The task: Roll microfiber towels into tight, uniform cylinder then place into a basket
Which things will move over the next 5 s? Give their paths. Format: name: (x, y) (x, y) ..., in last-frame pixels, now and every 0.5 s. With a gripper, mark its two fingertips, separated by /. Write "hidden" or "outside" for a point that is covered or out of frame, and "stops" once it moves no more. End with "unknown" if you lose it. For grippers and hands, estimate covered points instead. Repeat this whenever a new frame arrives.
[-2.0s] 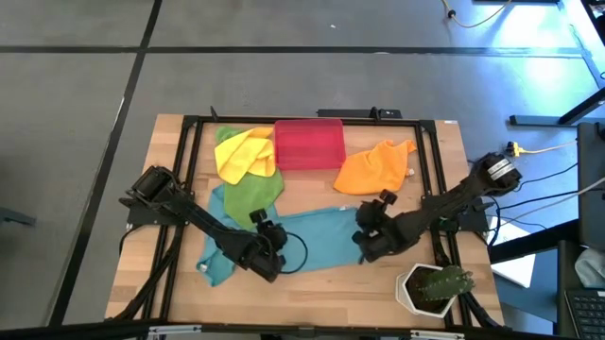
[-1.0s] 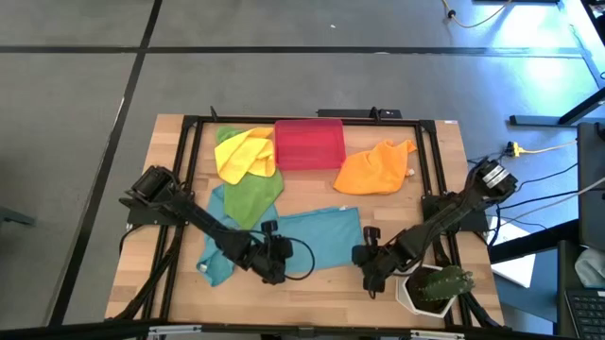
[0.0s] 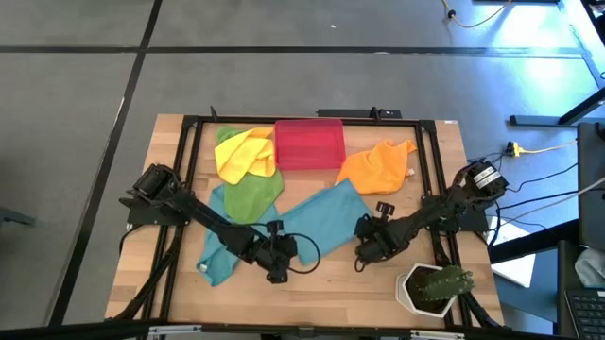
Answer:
folded blue towel: (326, 222) (327, 223) (328, 223) (328, 223) (328, 223) (328, 223) (328, 223) (331, 237) (335, 256) stops
robot's left gripper: (293, 248)/(294, 255) (296, 237)/(297, 244) (300, 222)/(301, 229) (300, 222)/(302, 229) (296, 216)/(298, 222) (295, 226)/(297, 232) (298, 225)/(300, 232) (297, 212)/(299, 218) (297, 214)/(299, 221) (298, 216)/(300, 222) (303, 220)/(305, 227)
robot's right gripper: (370, 226)/(370, 225) (374, 233)/(375, 231) (352, 240)/(352, 238) (351, 253)/(351, 252) (353, 240)/(353, 240) (343, 246)/(343, 246) (322, 251)/(322, 250) (315, 261)/(315, 261) (342, 297)/(341, 297) (347, 279)/(347, 279) (380, 241)/(380, 241)

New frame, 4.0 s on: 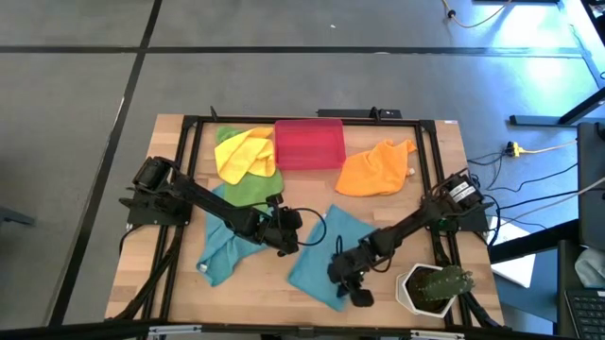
robot's left gripper: (297, 214)/(299, 221) (298, 216)/(300, 222) (305, 222)/(307, 228) (318, 239)/(319, 246) stops
robot's right gripper: (342, 298)/(342, 297) (349, 274)/(349, 273) (380, 241)/(381, 240) (378, 229)/(378, 229) (372, 210)/(372, 209) (375, 222)/(376, 222) (375, 225)/(376, 224) (372, 219)/(373, 219) (359, 211)/(359, 211) (356, 203)/(356, 203) (368, 214)/(369, 212)

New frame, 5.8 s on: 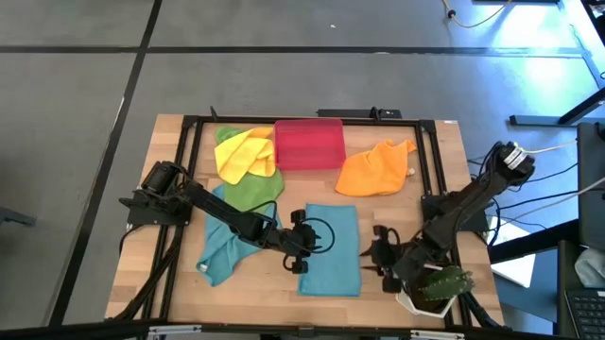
folded blue towel: (331, 249) (331, 249) (331, 249) (331, 249) (328, 247) (323, 241) stops
robot's left gripper: (321, 239)/(321, 246) (321, 238)/(321, 245) (321, 238)/(321, 245) (317, 228)/(318, 234) (308, 208)/(310, 214) (298, 199)/(300, 205) (298, 199)/(300, 205) (298, 200)/(300, 205) (298, 200)/(301, 205) (299, 203)/(301, 209) (299, 209)/(301, 215)
robot's right gripper: (361, 269)/(360, 258) (358, 286)/(353, 272) (362, 296)/(355, 283) (356, 285)/(350, 272) (354, 277)/(349, 264) (351, 271)/(347, 258) (357, 282)/(351, 270) (357, 286)/(350, 274) (355, 285)/(349, 276) (354, 283)/(353, 280) (353, 281)/(353, 280)

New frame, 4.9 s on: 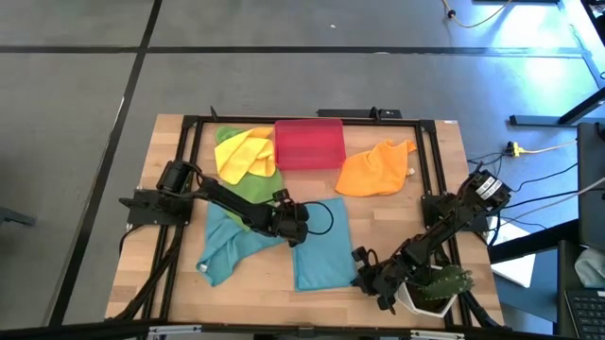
folded blue towel: (321, 245) (320, 243) (317, 237) (316, 231) (315, 228) stops
robot's left gripper: (299, 209)/(301, 215) (299, 205)/(302, 214) (305, 223)/(307, 237) (295, 269)/(293, 283) (296, 266)/(294, 280) (296, 263)/(294, 277) (296, 263)/(295, 276) (298, 261)/(298, 267) (298, 265)/(298, 266) (298, 266)/(298, 266) (299, 260)/(299, 260)
robot's right gripper: (353, 281)/(353, 280) (352, 280)/(352, 279) (347, 272)/(347, 272) (342, 266)/(342, 266) (337, 251)/(337, 251) (335, 245)/(335, 244) (337, 243)/(337, 243) (339, 244)/(339, 243) (340, 249)/(340, 249) stops

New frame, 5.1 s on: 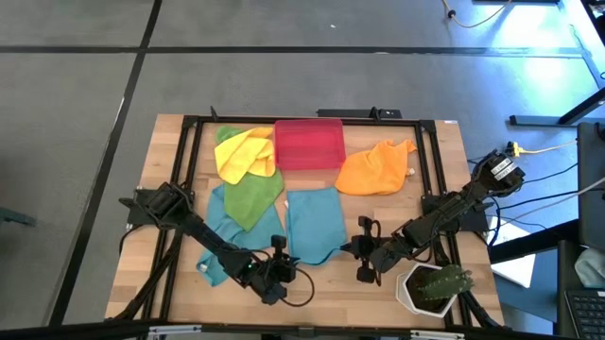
folded blue towel: (316, 226) (316, 226) (316, 226) (316, 226) (316, 230) (317, 251) (315, 246) (315, 237) (313, 234) (312, 231) (311, 229)
robot's left gripper: (299, 260)/(299, 260) (298, 264)/(298, 264) (299, 262)/(299, 262) (299, 263)/(299, 263) (299, 263)/(299, 263) (299, 293)/(299, 293) (298, 272)/(298, 272) (295, 240)/(295, 240) (294, 226)/(294, 226) (289, 225)/(289, 225) (288, 215)/(290, 221)
robot's right gripper: (341, 249)/(341, 249) (342, 252)/(342, 252) (342, 252)/(342, 252) (342, 252)/(342, 252) (342, 252)/(342, 252) (355, 287)/(355, 287) (346, 260)/(346, 260) (343, 225)/(343, 224) (340, 213)/(340, 212) (337, 211)/(337, 210) (338, 208)/(340, 202)

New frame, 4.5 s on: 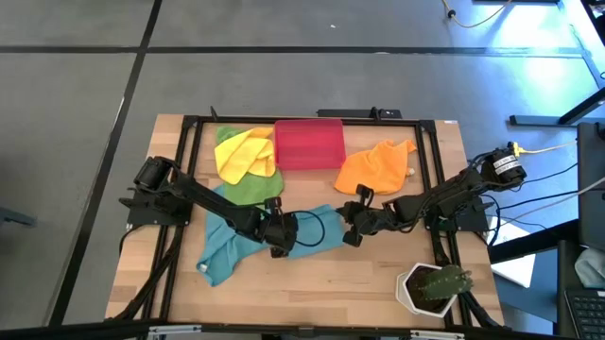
robot's left gripper: (289, 225)/(289, 225) (288, 215)/(290, 221) (280, 205)/(284, 213) (297, 221)/(300, 230) (304, 232)/(306, 241) (301, 248)/(302, 258) (299, 247)/(299, 262) (295, 247)/(296, 261) (295, 249)/(295, 261) (295, 252)/(295, 260) (297, 259)/(297, 259)
robot's right gripper: (337, 211)/(337, 210) (338, 208)/(340, 202) (333, 220)/(335, 212) (336, 240)/(336, 232) (339, 249)/(338, 241) (345, 252)/(343, 241) (344, 250)/(341, 237) (343, 248)/(341, 235) (342, 248)/(341, 234) (342, 241)/(342, 238) (342, 248)/(342, 247)

